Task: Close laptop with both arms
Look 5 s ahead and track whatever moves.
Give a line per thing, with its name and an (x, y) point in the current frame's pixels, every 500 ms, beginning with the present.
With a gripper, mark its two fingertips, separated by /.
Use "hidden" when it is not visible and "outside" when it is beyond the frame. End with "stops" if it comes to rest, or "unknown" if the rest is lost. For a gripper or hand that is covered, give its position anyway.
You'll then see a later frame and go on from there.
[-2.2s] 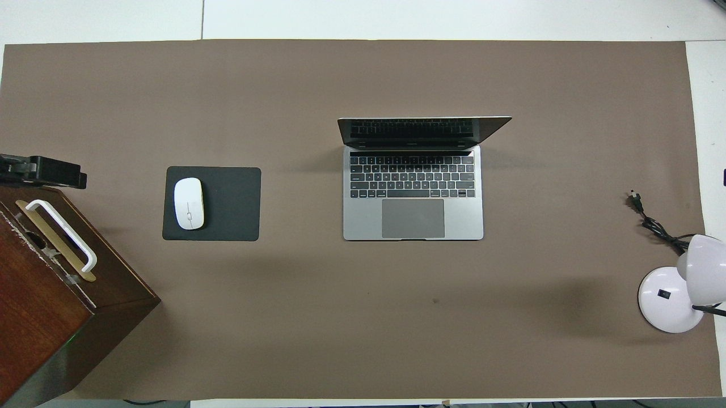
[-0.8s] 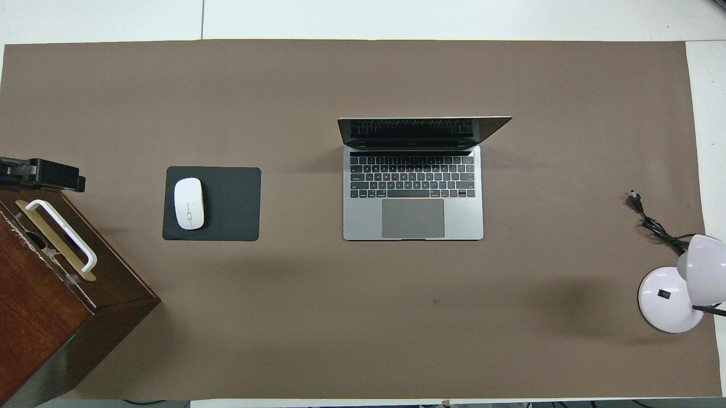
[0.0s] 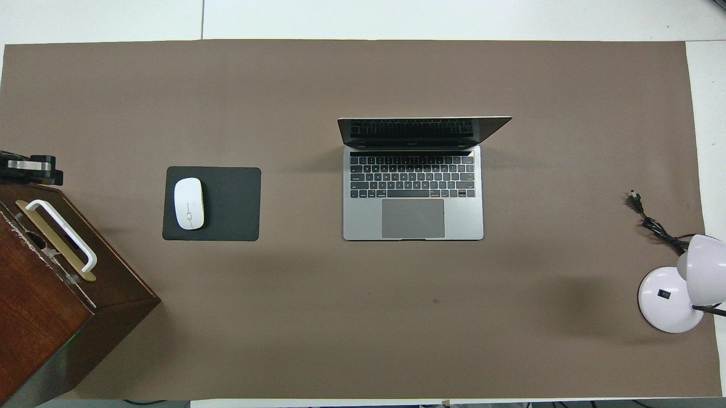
robot's left gripper: (57, 162)/(57, 162) (143, 142)/(142, 142) (229, 174)/(229, 174) (282, 199)/(281, 198) (327, 209)/(327, 209) (332, 210)/(331, 210) (340, 205)/(339, 205) (350, 209)/(350, 209) (352, 213)/(352, 213) stops
robot's right gripper: outside (651, 88)/(650, 88) (641, 84)/(640, 84) (559, 77)/(559, 77) (520, 64)/(519, 64) (460, 78)/(460, 78) (458, 80)/(457, 80) (460, 99)/(460, 98) (466, 132)/(465, 131) (473, 152)/(473, 152) (475, 158)/(475, 158)

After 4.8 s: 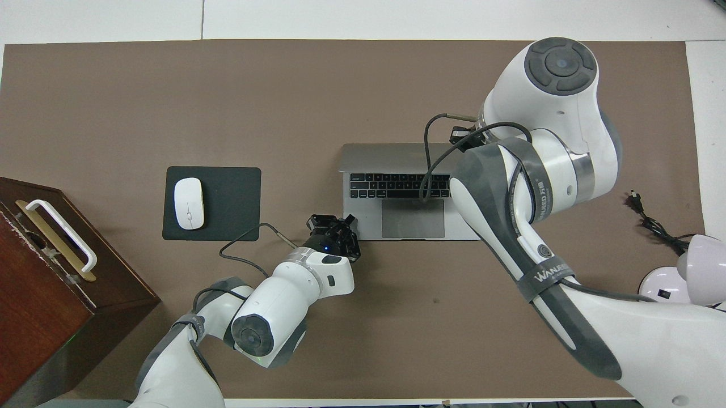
robot's left gripper: (349, 217)/(349, 216) (348, 217)/(348, 217) (347, 218)/(347, 218) (347, 218)/(347, 218) (347, 218)/(347, 218) (347, 218)/(347, 218) (347, 218)/(347, 218) (347, 218)/(347, 218) (326, 216)/(326, 216) (278, 227)/(278, 226) (193, 217)/(190, 216)
robot's right gripper: (477, 156)/(476, 156) (478, 170)/(477, 170) (488, 182)/(487, 182) (482, 188)/(482, 188) (478, 192)/(478, 192) (478, 191)/(477, 191) (485, 166)/(484, 166) (556, 129)/(544, 127) (592, 129)/(541, 121) (623, 124)/(570, 118) (626, 123)/(572, 117)

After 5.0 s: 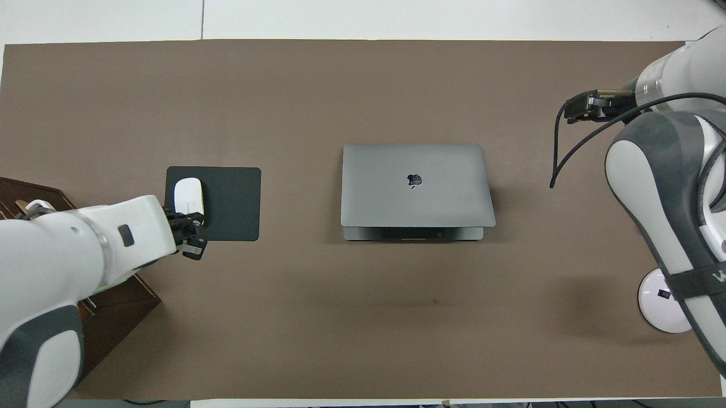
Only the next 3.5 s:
robot's left gripper: (201, 219)/(201, 218) (141, 195)/(96, 193) (95, 159)/(32, 164) (99, 155)/(38, 160) (86, 170)/(24, 178) stops
robot's right gripper: (626, 123)/(572, 117) (639, 120)/(584, 116) (702, 112)/(642, 115) outside/(681, 121) outside/(676, 131) (683, 136)/(622, 134) (686, 134)/(624, 137) (693, 146)/(632, 148)

